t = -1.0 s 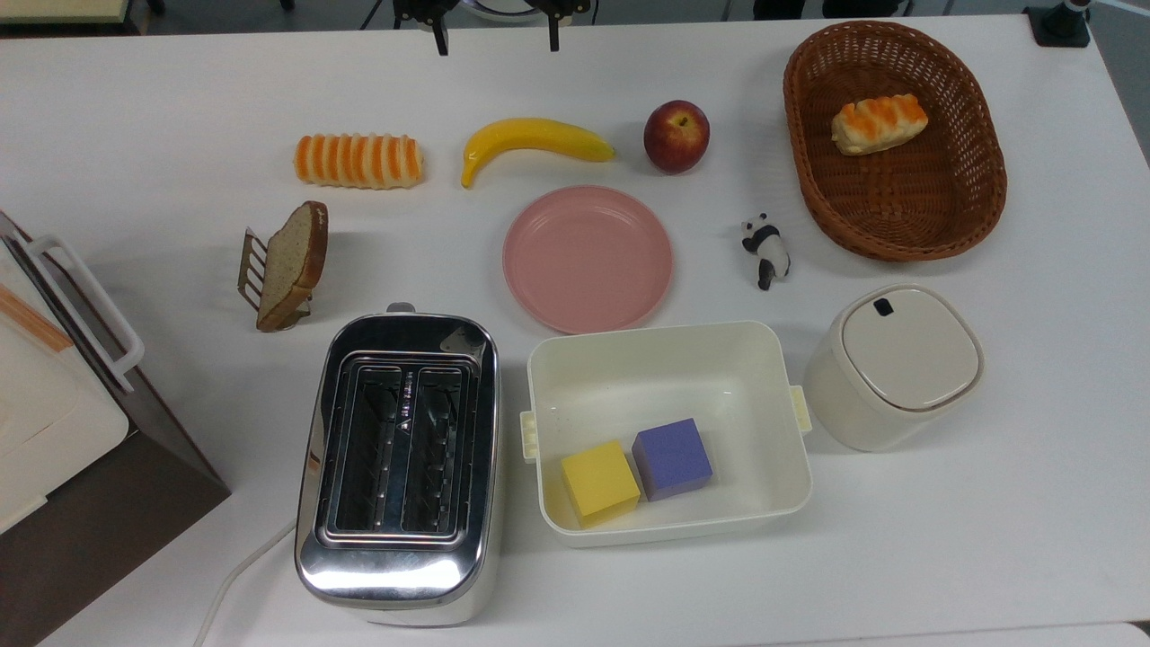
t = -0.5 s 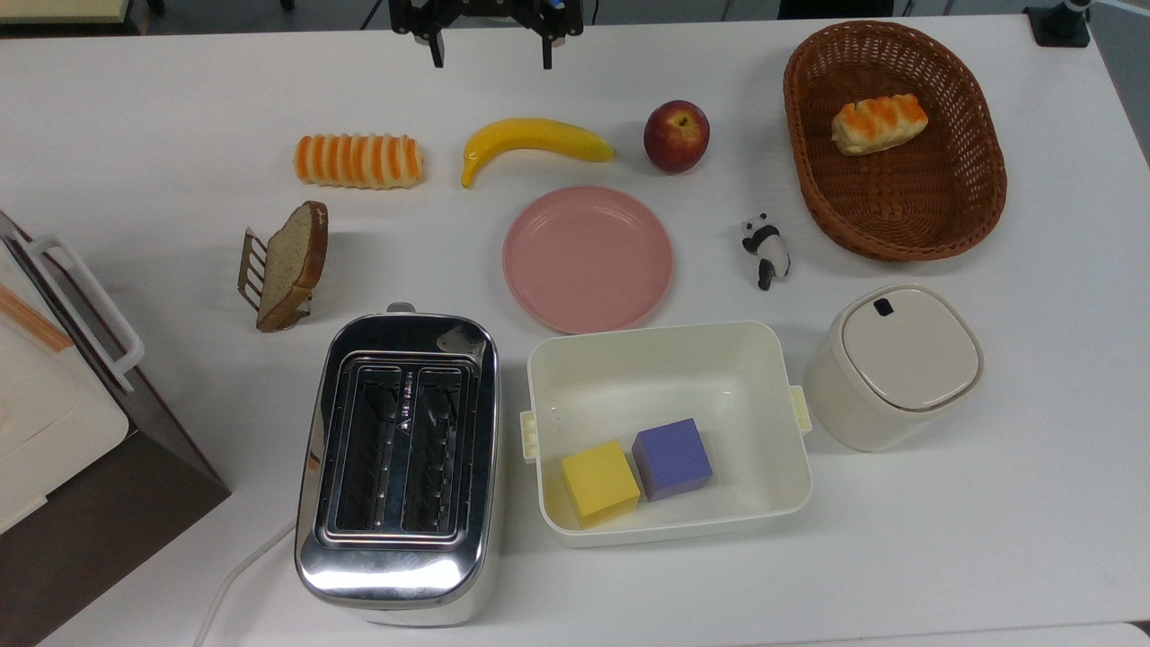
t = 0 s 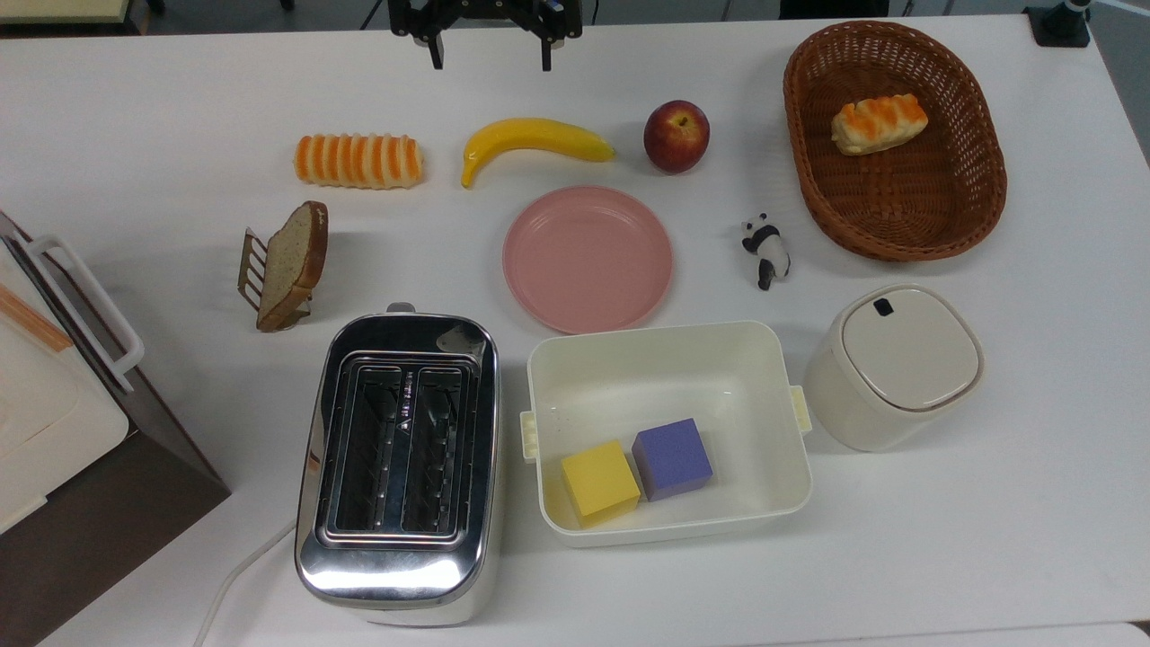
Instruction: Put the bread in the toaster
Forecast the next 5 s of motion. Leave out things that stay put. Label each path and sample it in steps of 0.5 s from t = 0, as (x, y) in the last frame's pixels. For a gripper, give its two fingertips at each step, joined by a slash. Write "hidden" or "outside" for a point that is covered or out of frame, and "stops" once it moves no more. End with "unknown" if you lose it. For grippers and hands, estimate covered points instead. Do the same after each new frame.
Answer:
slice of brown bread: (293, 266) (293, 266) (293, 266) (293, 266) (293, 266) (293, 266) (289, 269) (251, 245) (245, 231) (293, 291) (349, 377)
gripper: (443, 60)/(542, 62) (430, 60)/(529, 63) (342, 70)/(441, 72) (250, 150)/(345, 161) (252, 198)/(342, 204) (280, 223)/(362, 225) (294, 234)/(310, 234) (255, 200)/(266, 200) (241, 168)/(254, 169) (288, 207)/(301, 209) (367, 321)/(379, 323)

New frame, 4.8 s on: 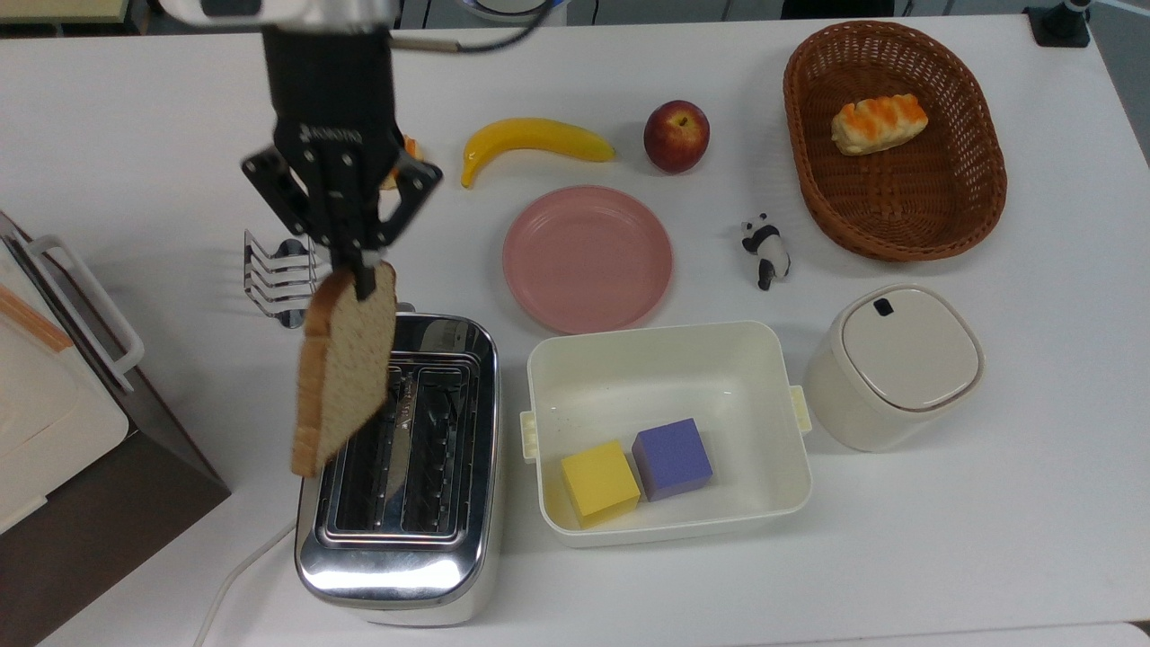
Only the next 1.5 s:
slice of brown bread: (343, 367) (357, 394) (379, 440) (383, 447)
gripper: (345, 290)/(357, 292) (370, 334)/(382, 336) (345, 332)/(408, 342) (329, 278)/(432, 298)

